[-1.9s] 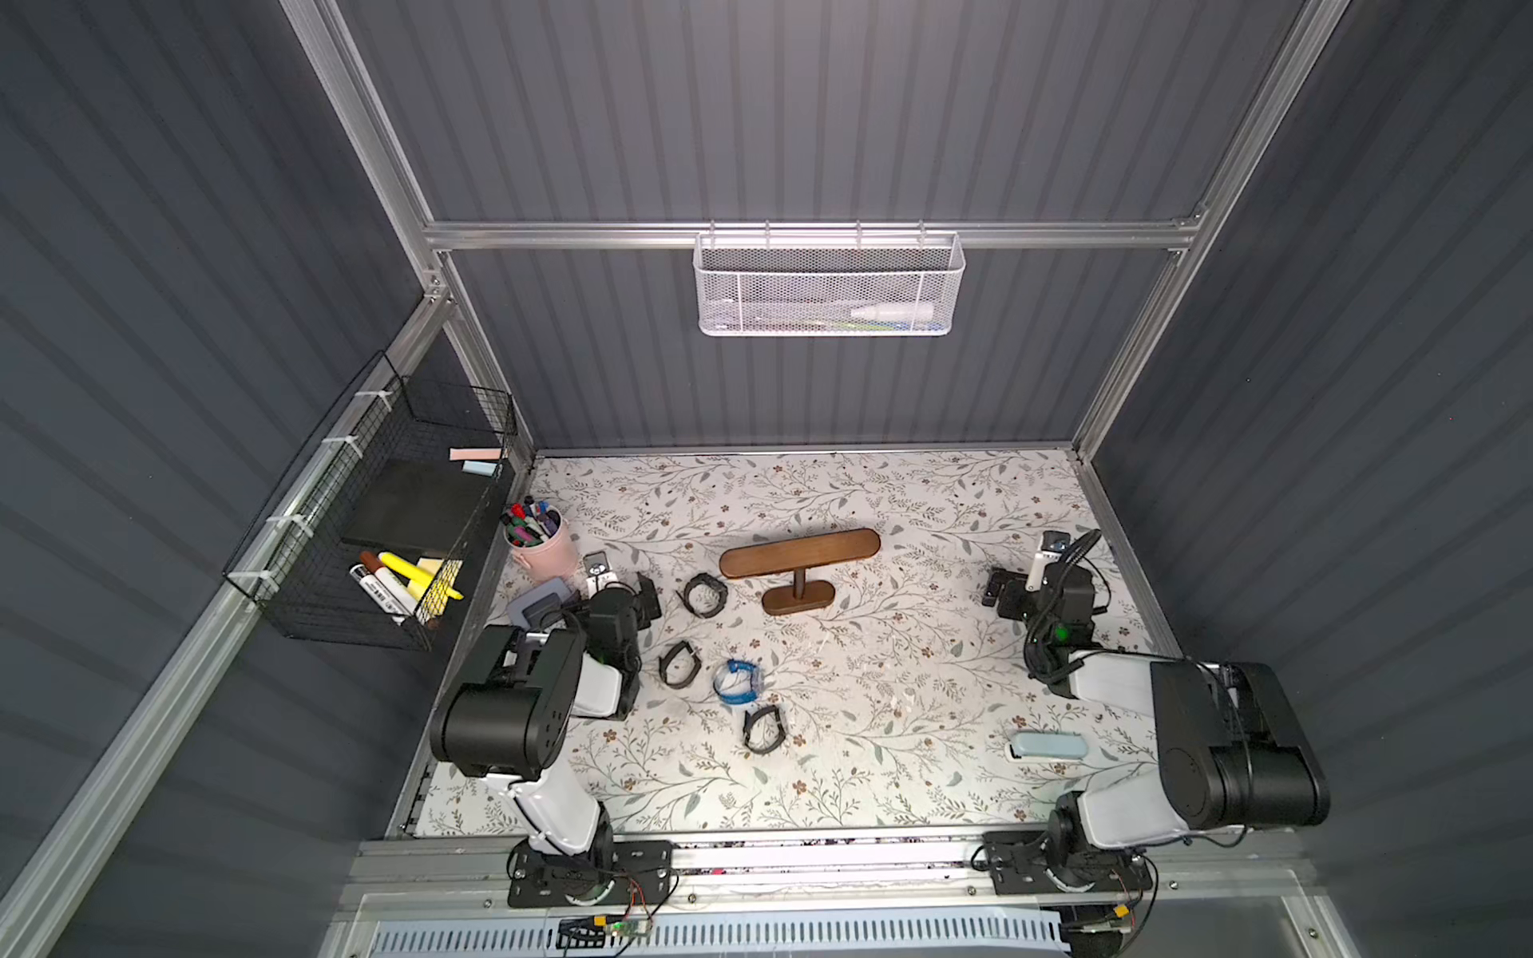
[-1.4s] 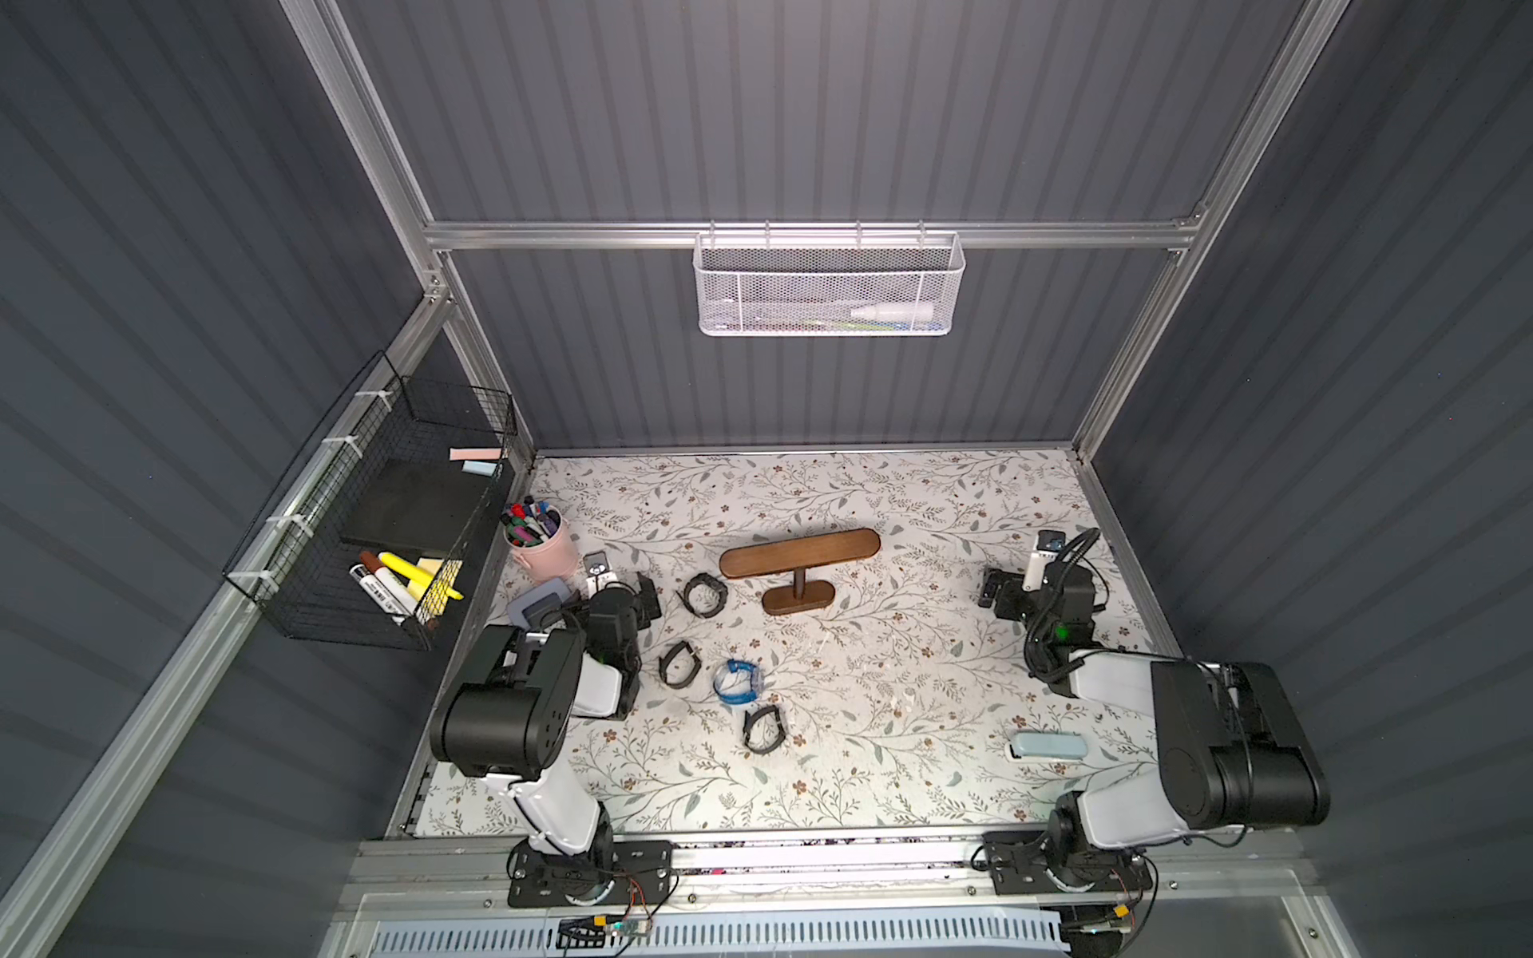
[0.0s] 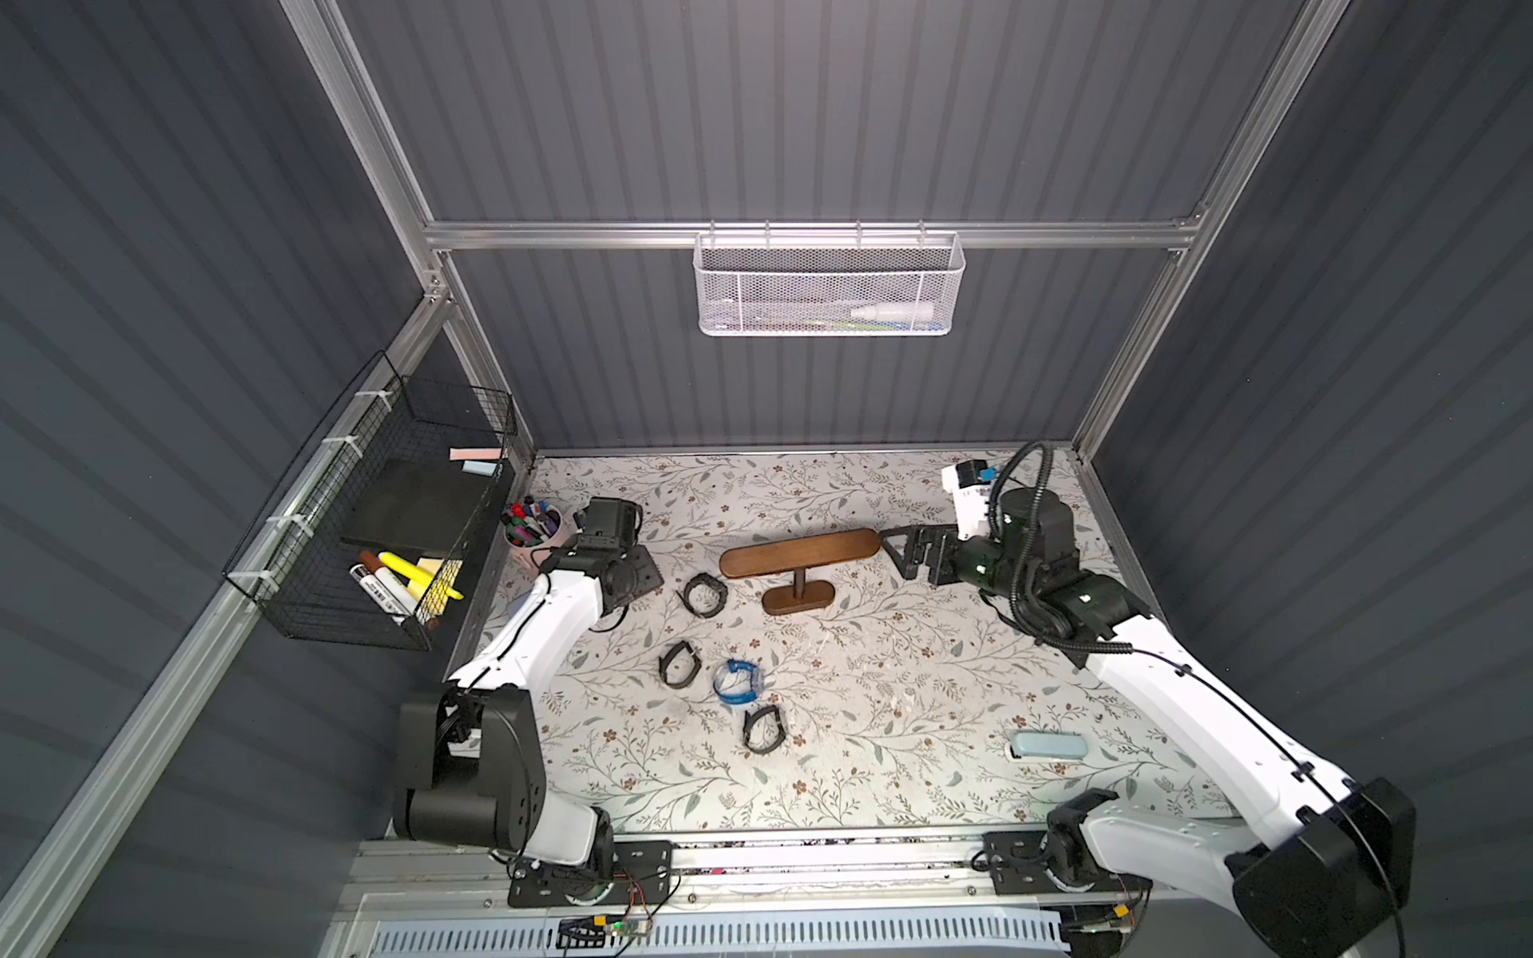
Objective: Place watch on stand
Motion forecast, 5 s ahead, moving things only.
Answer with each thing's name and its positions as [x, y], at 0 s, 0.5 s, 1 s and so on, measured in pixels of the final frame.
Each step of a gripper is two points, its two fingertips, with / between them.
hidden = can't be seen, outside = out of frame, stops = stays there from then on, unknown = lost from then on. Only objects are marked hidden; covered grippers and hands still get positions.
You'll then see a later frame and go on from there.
black watch: [704, 594] [704, 594] [704, 594] [704, 594] [704, 594] [704, 596] [677, 596] [664, 545] [713, 545] [732, 538] [739, 495]
robot's left gripper: [615, 592]/[648, 574] [665, 592]/[685, 572] [692, 588]/[707, 567] [703, 596]/[717, 576] [704, 584]/[717, 567] [710, 587]/[716, 580] [682, 588]/[688, 581] [660, 538]/[668, 532] [718, 538]/[723, 535] [730, 542]/[735, 539] [737, 481]/[739, 477]
robot's right gripper: [880, 536]/[927, 533] [794, 579]/[834, 564] [787, 592]/[825, 573] [790, 598]/[829, 578] [794, 599]/[833, 579] [798, 599]/[838, 578] [809, 597]/[852, 576] [813, 597]/[854, 579] [832, 582]/[875, 557] [833, 532]/[871, 509] [791, 479]/[799, 457]

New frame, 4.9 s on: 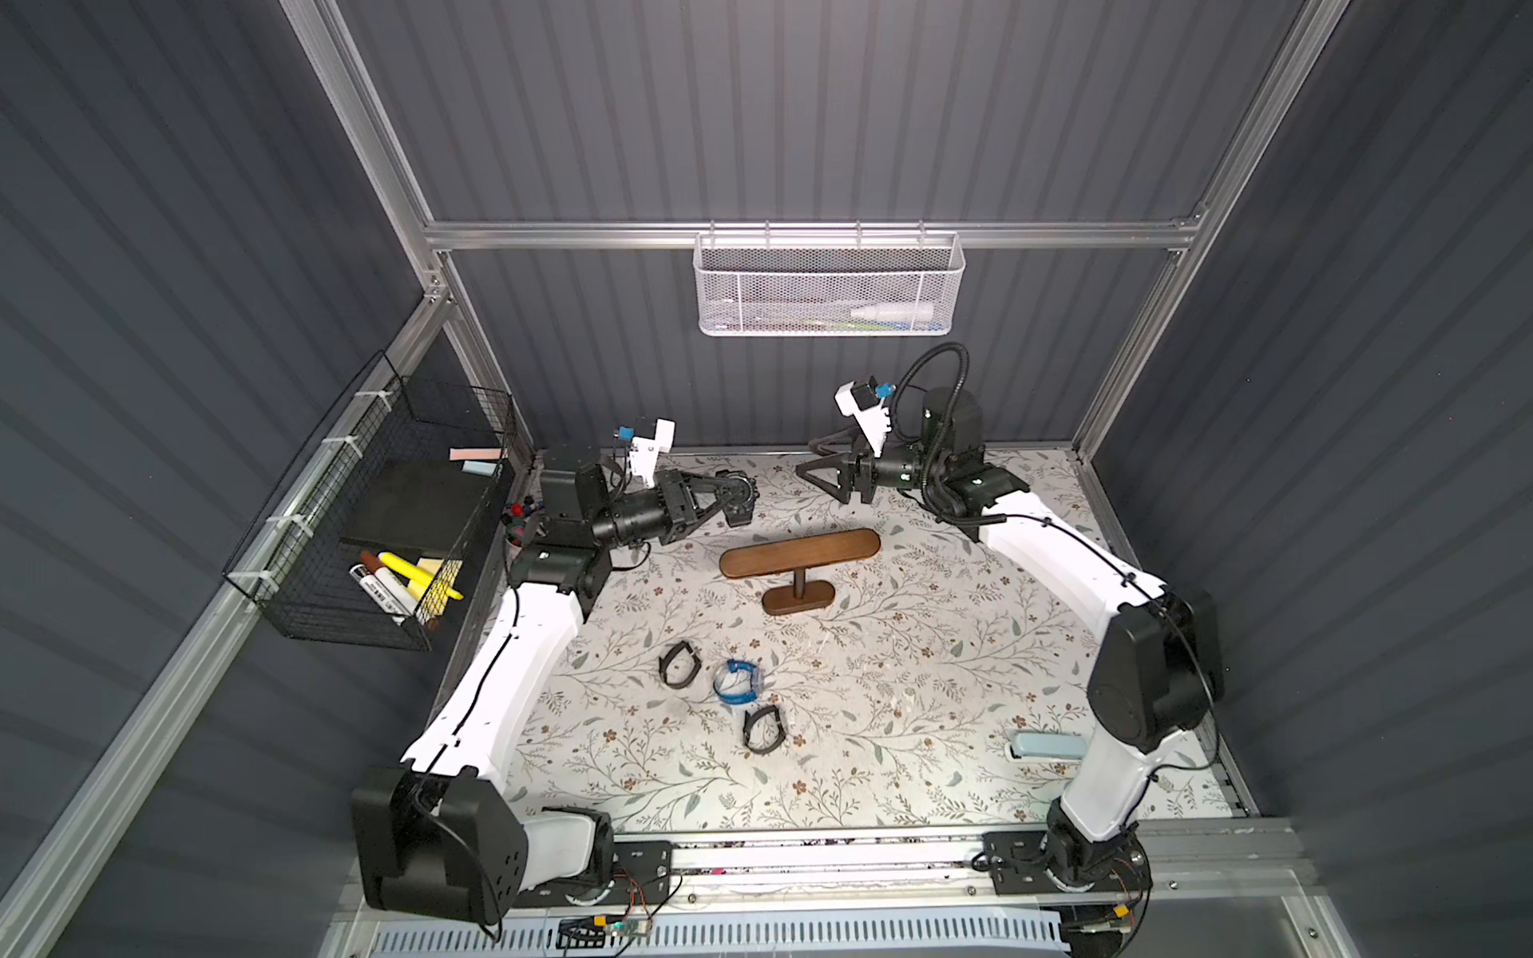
robot's left gripper: [735, 491]/[738, 487] [739, 476]/[740, 469] [744, 489]/[744, 482] [767, 497]/[766, 490] [767, 504]/[768, 498] [746, 508]/[768, 482] [716, 505]/[755, 503] [727, 512]/[776, 520] [710, 506]/[760, 512] stops
robot's right gripper: [795, 473]/[807, 449] [772, 488]/[776, 465] [759, 491]/[762, 466] [744, 501]/[746, 479] [746, 503]/[746, 501] [751, 497]/[751, 495] [740, 509]/[741, 507] stops

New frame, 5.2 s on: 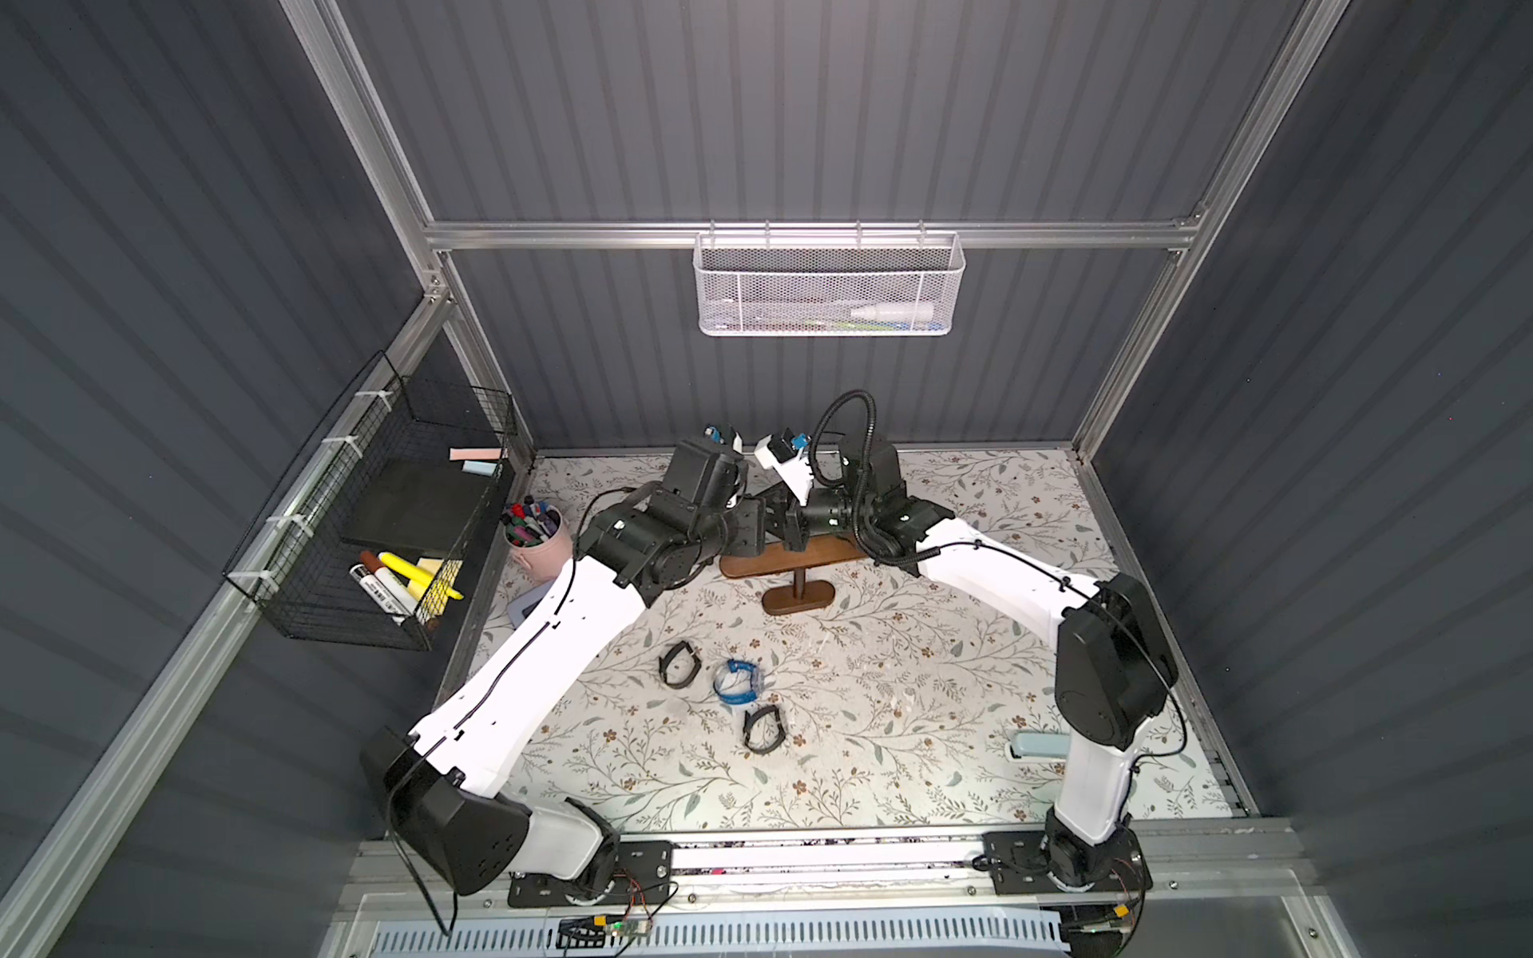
black watch: [750, 522] [750, 520] [749, 520] [747, 520] [741, 528] [721, 568] [721, 572] [726, 570] [728, 568] stops
robot's left gripper: [720, 513]/[760, 516] [719, 506]/[762, 508] [721, 509]/[764, 510] [724, 513]/[761, 513] [709, 512]/[747, 512] [681, 557]/[718, 557] [679, 566]/[715, 565] [684, 565]/[719, 563] stops
robot's right gripper: [735, 513]/[736, 511] [735, 513]/[735, 511] [735, 513]/[735, 511] [735, 513]/[736, 511] [758, 494]/[792, 467] [866, 500]/[917, 493] [877, 532]/[902, 532] [874, 540]/[893, 541] [871, 540]/[888, 541] stops

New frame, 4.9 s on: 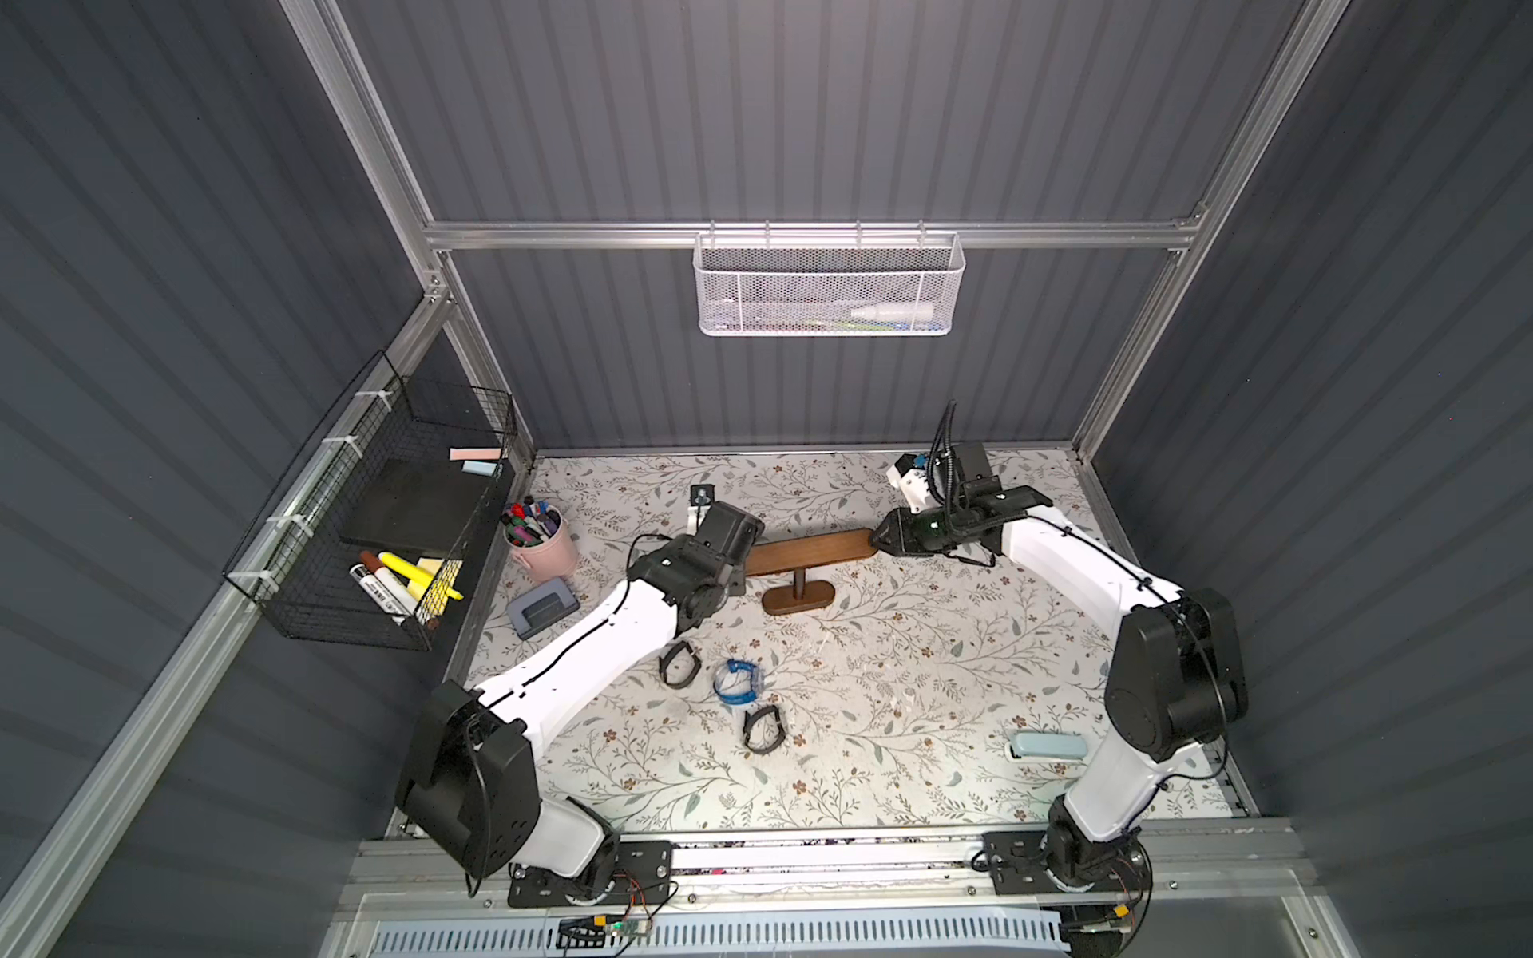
black watch: [738, 568] [747, 568] [768, 567] [789, 565] [802, 561] [807, 560] [810, 559] [808, 557] [798, 558] [783, 560] [783, 560]
robot's left gripper: [691, 562]/[726, 560] [702, 565]/[736, 564] [717, 560]/[751, 560] [743, 558]/[777, 560] [757, 550]/[791, 550] [766, 551]/[799, 553] [766, 547]/[803, 548] [761, 540]/[804, 542] [744, 521]/[782, 523] [661, 660]/[686, 657] [668, 654]/[685, 644]
robot's right gripper: [869, 542]/[881, 543] [869, 540]/[880, 541] [869, 541]/[880, 541] [870, 541]/[880, 541] [869, 541]/[880, 541] [870, 541]/[879, 541] [870, 541]/[879, 541] [870, 541]/[879, 541] [864, 536]/[898, 536] [833, 560]/[872, 544] [752, 663]/[787, 646]

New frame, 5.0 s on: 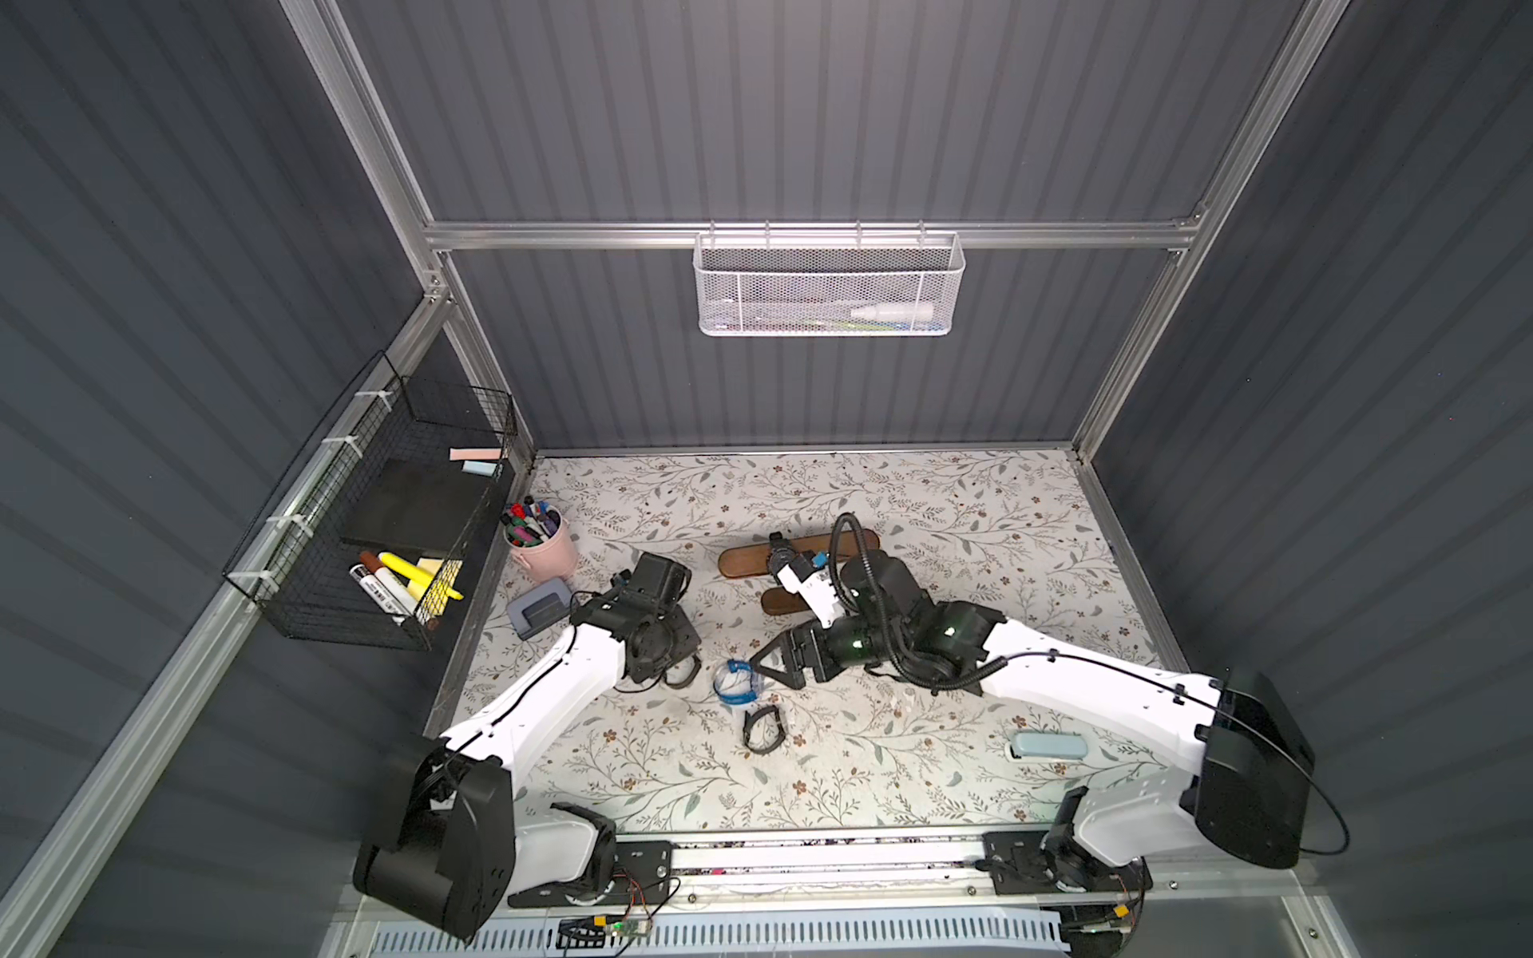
dark olive watch: [680, 663] [680, 663] [680, 663] [680, 663] [689, 597] [690, 565] [697, 557] [701, 554] [702, 556] [702, 561] [706, 568]
robot's left gripper: [668, 654]/[685, 644] [682, 650]/[696, 640] [686, 651]/[696, 643] [690, 653]/[693, 651] [696, 582]/[699, 580] [684, 553]/[686, 550] [695, 545]/[695, 542] [694, 539]/[694, 536] [694, 540]/[694, 537] [695, 541]/[695, 534] [662, 549]/[684, 512]
robot's right gripper: [752, 663]/[787, 646] [733, 670]/[767, 650] [734, 669]/[769, 649] [735, 668]/[770, 647] [740, 606]/[775, 583] [754, 554]/[768, 541] [719, 554]/[727, 536] [701, 551]/[705, 533] [692, 556]/[693, 543] [692, 551]/[692, 550] [700, 557]/[701, 555]

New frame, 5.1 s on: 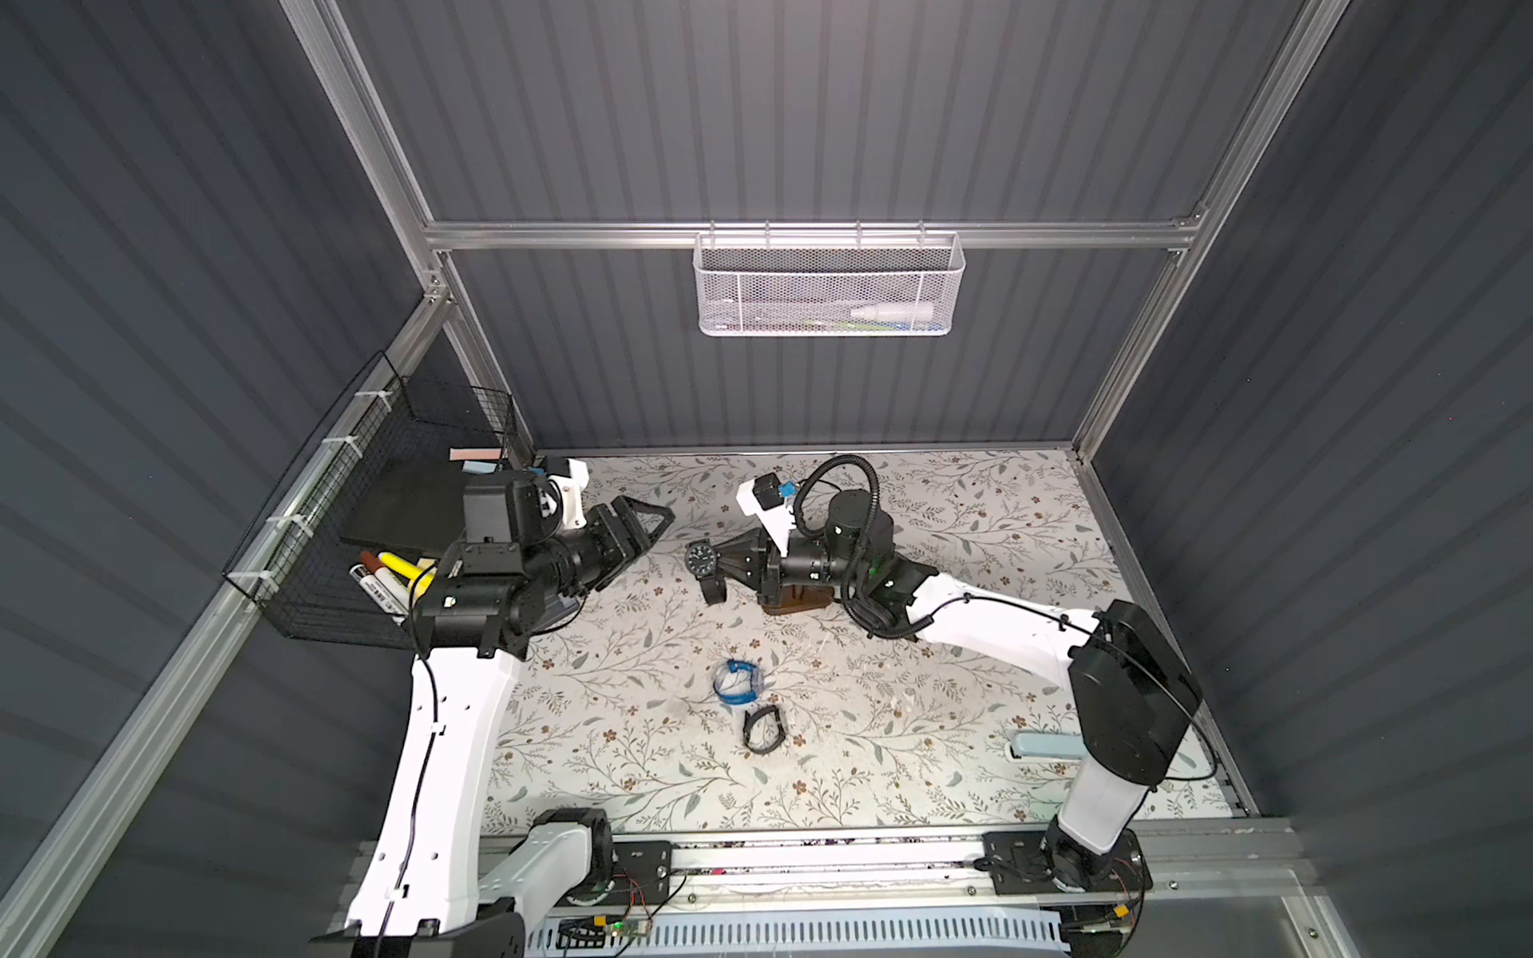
robot's left gripper: [641, 543]/[672, 516] [629, 568]/[677, 562] [648, 576]/[696, 574] [665, 574]/[706, 571] [676, 577]/[715, 576] [684, 572]/[712, 570] [692, 570]/[715, 569] [685, 577]/[732, 574] [684, 584]/[725, 581] [676, 570]/[716, 569] [678, 571]/[717, 569]

